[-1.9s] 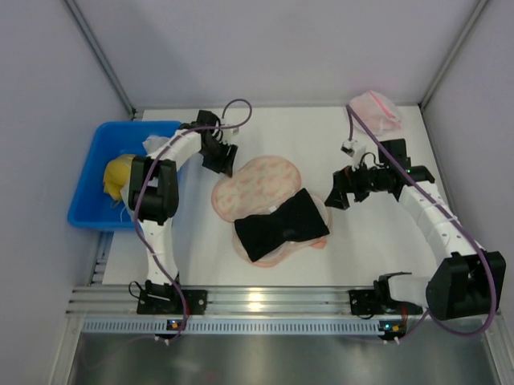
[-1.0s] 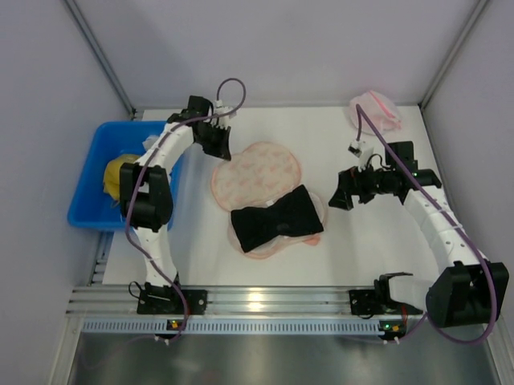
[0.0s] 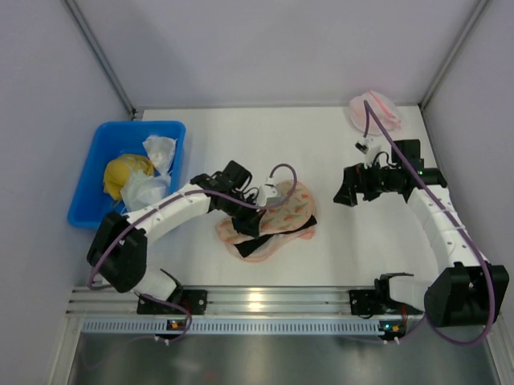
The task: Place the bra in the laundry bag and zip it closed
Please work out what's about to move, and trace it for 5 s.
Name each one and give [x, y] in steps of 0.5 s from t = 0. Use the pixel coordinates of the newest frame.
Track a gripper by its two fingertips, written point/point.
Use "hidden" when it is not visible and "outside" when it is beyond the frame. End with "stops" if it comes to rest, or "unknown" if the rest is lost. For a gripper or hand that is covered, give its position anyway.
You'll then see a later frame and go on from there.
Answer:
peach patterned laundry bag: [269, 221] [270, 221] [273, 213] [275, 212] [274, 212] [273, 213] [273, 212] [282, 203] [295, 186] [293, 188] [289, 194]
black bra: [272, 223] [273, 224] [274, 217] [274, 214] [273, 214] [272, 214] [273, 213] [281, 206] [292, 188] [291, 189] [287, 192]
robot's left gripper: [258, 236]/[258, 236] [264, 244]/[265, 245] [259, 234]/[259, 236] [257, 230]/[256, 233] [255, 228]/[253, 234] [246, 213]/[246, 226] [230, 243]/[229, 254] [237, 214]/[240, 224] [237, 174]/[245, 180] [247, 186]/[256, 191] [253, 193]/[263, 195]
robot's right gripper: [335, 199]/[354, 190] [327, 196]/[343, 190] [325, 190]/[341, 186] [308, 192]/[321, 187] [289, 202]/[297, 195] [294, 222]/[299, 218] [300, 231]/[305, 225] [328, 184]/[339, 179] [325, 174]/[336, 172] [313, 195]/[320, 196] [306, 205]/[319, 202]

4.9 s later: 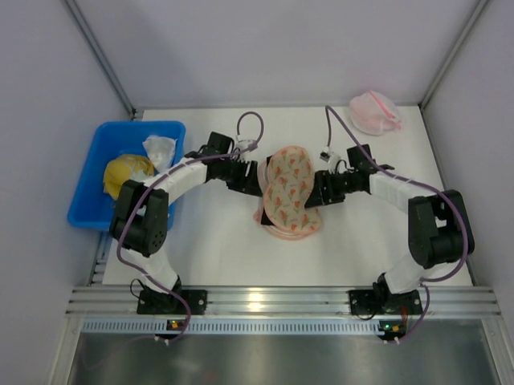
peach patterned laundry bag: [289, 194] [289, 194] [289, 194] [291, 194] [289, 194] [284, 193] [281, 192] [281, 192] [280, 193] [279, 197] [279, 198]
black bra: [287, 192] [287, 192] [287, 192] [288, 193] [286, 193] [282, 193] [279, 193] [279, 193] [279, 194] [277, 198] hidden
robot's left gripper: [252, 192]/[262, 195] [260, 197]/[268, 198] [266, 200]/[266, 200] [267, 201]/[269, 201] [269, 200]/[269, 200] [256, 199]/[256, 199] [256, 199]/[256, 199] [256, 199]/[256, 199] [254, 199]/[255, 199] [232, 183]/[241, 189] [277, 234]/[273, 247]
robot's right gripper: [305, 206]/[316, 204] [326, 172]/[350, 162] [324, 182]/[345, 173] [320, 189]/[340, 182] [319, 189]/[339, 182] [316, 198]/[334, 195] [309, 207]/[319, 211] [304, 204]/[307, 208] [304, 205]/[304, 205] [303, 213]/[303, 213] [301, 214]/[301, 214]

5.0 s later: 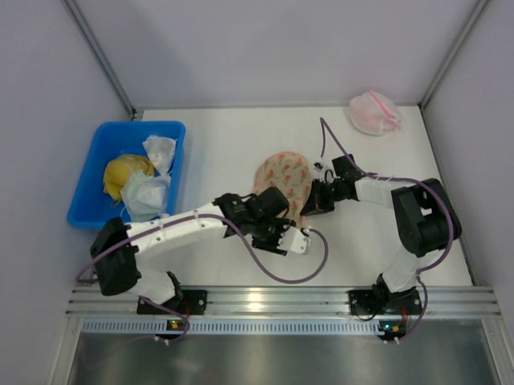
peach patterned laundry bag: [279, 198] [278, 198] [278, 198] [278, 198] [278, 198] [276, 201] [275, 206] [276, 206] [273, 208] [270, 209] [268, 208]
robot's left gripper: [277, 234]/[273, 247] [304, 236]/[298, 247] [310, 228]/[305, 238] [305, 224]/[300, 232] [300, 232]/[300, 232] [296, 250]/[296, 250] [295, 257]/[295, 257] [306, 247]/[306, 247] [306, 249]/[306, 249] [298, 255]/[298, 255] [304, 243]/[304, 243]
robot's right gripper: [301, 214]/[301, 214] [299, 214]/[299, 214] [300, 213]/[300, 213] [300, 212]/[300, 212] [301, 213]/[301, 213] [304, 214]/[304, 214] [298, 208]/[307, 208] [301, 222]/[314, 225] [306, 225]/[306, 225] [306, 222]/[306, 222] [306, 204]/[319, 207]

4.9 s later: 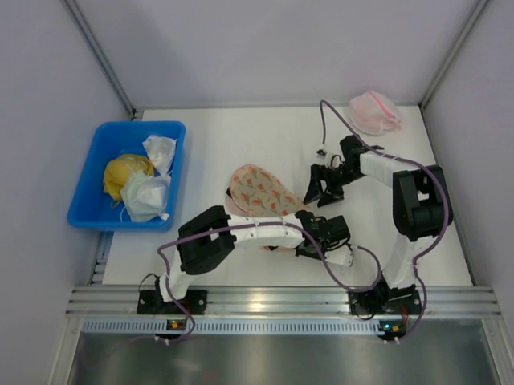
peach patterned laundry bag: [268, 208] [267, 208] [266, 209] [265, 209] [264, 210] [264, 212] [263, 213] [262, 216] stops
black bra: [266, 210] [265, 211] [264, 212] hidden [262, 214] [262, 215] [261, 216] [260, 219] stops
robot's left gripper: [303, 247]/[303, 247] [311, 235]/[311, 235] [313, 228]/[312, 238] [271, 196]/[280, 226] [277, 213]/[282, 243] [281, 220]/[281, 247] [280, 214]/[282, 239] [289, 213]/[290, 237] [294, 210]/[295, 233] [290, 211]/[292, 236] [278, 223]/[278, 250]
robot's right gripper: [305, 203]/[318, 206] [304, 219]/[316, 225] [304, 224]/[304, 224] [304, 224]/[304, 224] [303, 224]/[304, 225] [303, 225]/[303, 225] [303, 227]/[303, 227] [301, 229]/[301, 229] [299, 231]/[300, 232] stops

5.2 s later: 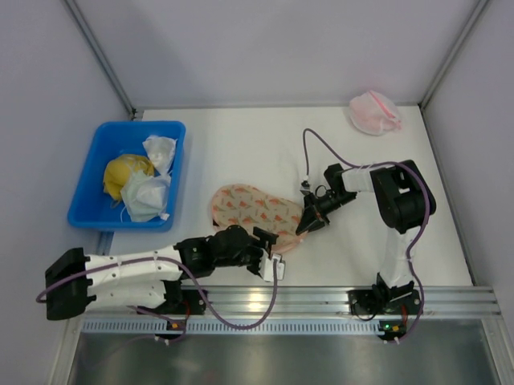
peach patterned laundry bag: [259, 218] [259, 218] [259, 218] [259, 218] [259, 220] [260, 223] [258, 225] [269, 224] [268, 224] [268, 227] [272, 216]
black bra: [257, 221] hidden hidden [257, 221] hidden hidden hidden [267, 226] [267, 227] [267, 230] [273, 220]
robot's left gripper: [279, 237]/[276, 259] [314, 239]/[304, 255] [315, 244]/[302, 257] [305, 241]/[300, 247] [299, 251]/[298, 252] [287, 265]/[287, 266] [297, 251]/[296, 252] [313, 233]/[313, 233] [314, 235]/[314, 235] [309, 241]/[309, 241] [297, 253]/[297, 253]
robot's right gripper: [297, 234]/[297, 234] [297, 234]/[297, 234] [297, 234]/[297, 235] [297, 235]/[298, 235] [298, 234]/[299, 234] [301, 235]/[302, 235] [302, 216]/[314, 225] [306, 219]/[311, 223] [309, 221]/[309, 221] [310, 218]/[310, 218] [313, 216]/[313, 216]

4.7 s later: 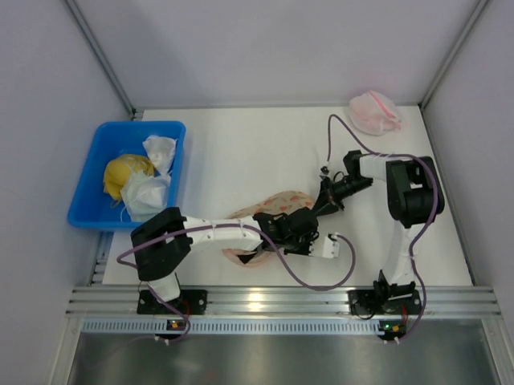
peach patterned laundry bag: [268, 228] [276, 206] [282, 193] [282, 198] [282, 199] [281, 200] [280, 200] [280, 202] [277, 206] [273, 211] [271, 217]
black bra: [269, 231] [276, 210] [281, 197] [282, 202] [281, 203] [281, 204] [281, 204] [281, 204] hidden hidden hidden
robot's left gripper: [303, 246]/[303, 246] [274, 277]/[274, 277] [277, 260]/[277, 266] [278, 184]/[283, 191] [271, 211]/[278, 217] [274, 214]/[284, 218] [274, 214]/[284, 217] [255, 207]/[264, 230] [260, 213]/[263, 240] [267, 206]/[270, 231] [268, 203]/[273, 228]
robot's right gripper: [311, 216]/[311, 216] [322, 200]/[322, 200] [324, 200]/[324, 200] [322, 191]/[333, 195] [320, 205]/[330, 212] [304, 210]/[314, 216] [307, 208]/[307, 208] [305, 210]/[305, 210] [304, 213]/[304, 213] [299, 216]/[299, 216] [295, 219]/[295, 220]

